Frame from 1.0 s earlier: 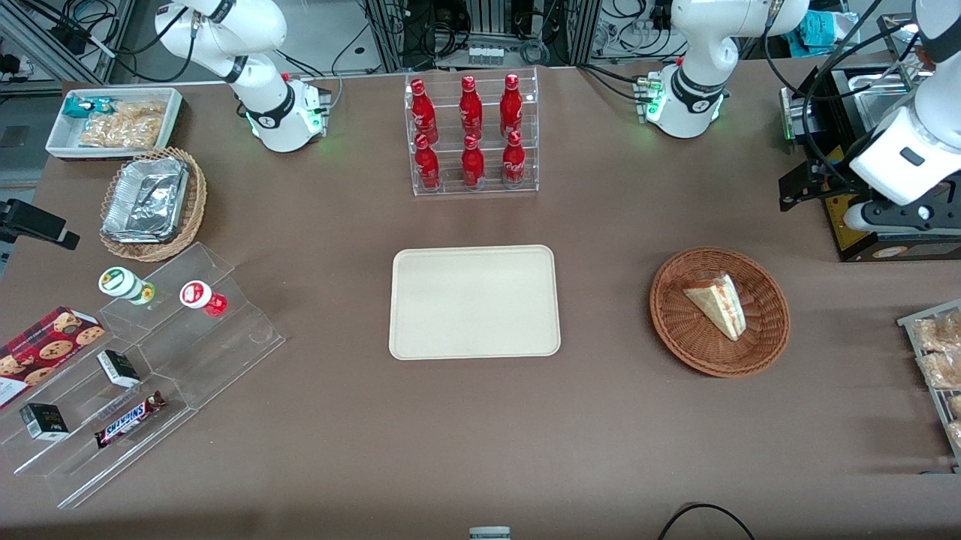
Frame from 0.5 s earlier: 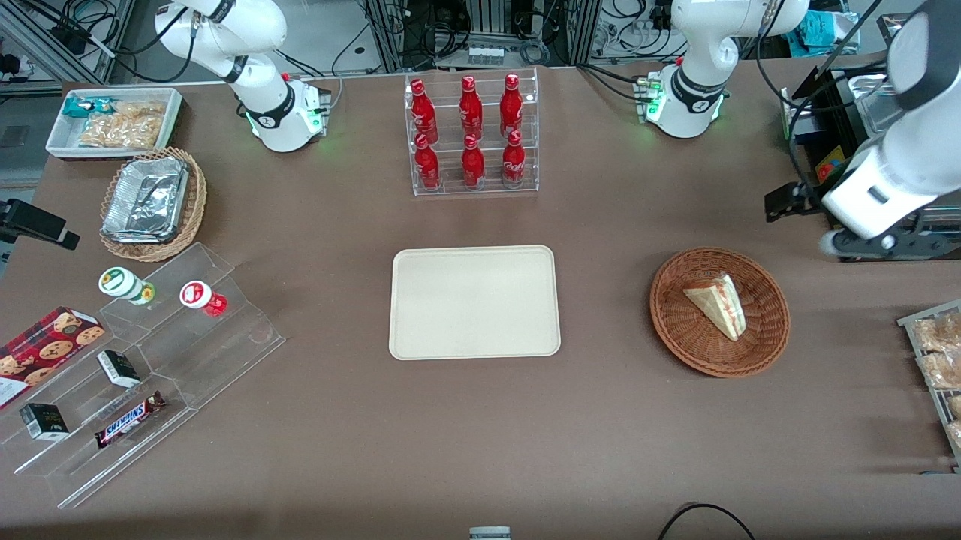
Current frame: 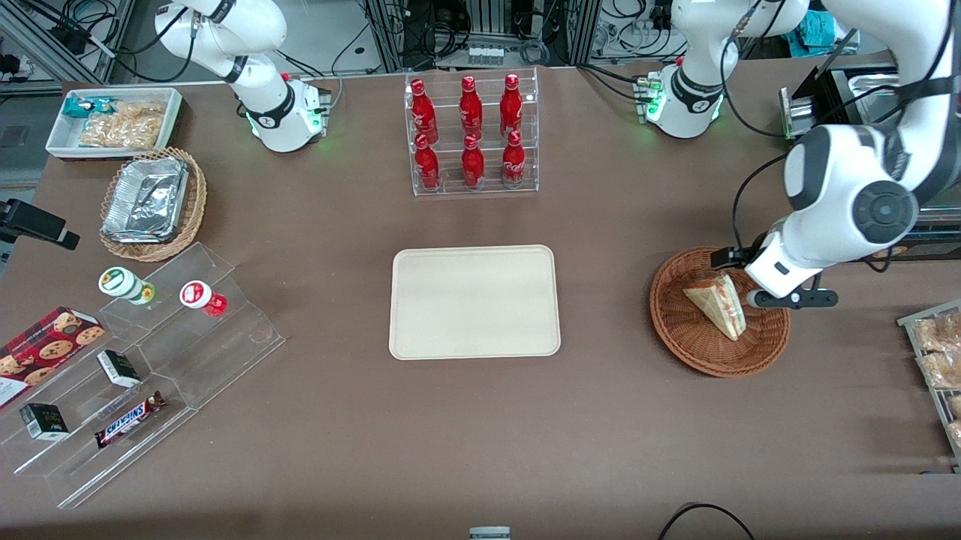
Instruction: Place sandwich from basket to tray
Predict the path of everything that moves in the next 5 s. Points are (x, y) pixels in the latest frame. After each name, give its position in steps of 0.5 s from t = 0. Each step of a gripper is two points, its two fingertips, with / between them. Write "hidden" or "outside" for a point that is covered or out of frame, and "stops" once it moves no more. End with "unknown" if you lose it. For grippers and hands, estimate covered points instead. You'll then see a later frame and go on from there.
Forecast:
wrapped triangular sandwich: (718, 305) (718, 305) (708, 304) (691, 302) (650, 303) hidden (475, 303) stops
robot gripper: (716, 268)/(716, 255) (711, 295)/(720, 281) (699, 303)/(713, 290) (682, 298)/(698, 284) (601, 298)/(619, 288) (498, 304)/(517, 301) (464, 306)/(485, 306) (463, 304)/(487, 304) (463, 303)/(488, 303) (528, 281)/(547, 276) (605, 255)/(615, 245)

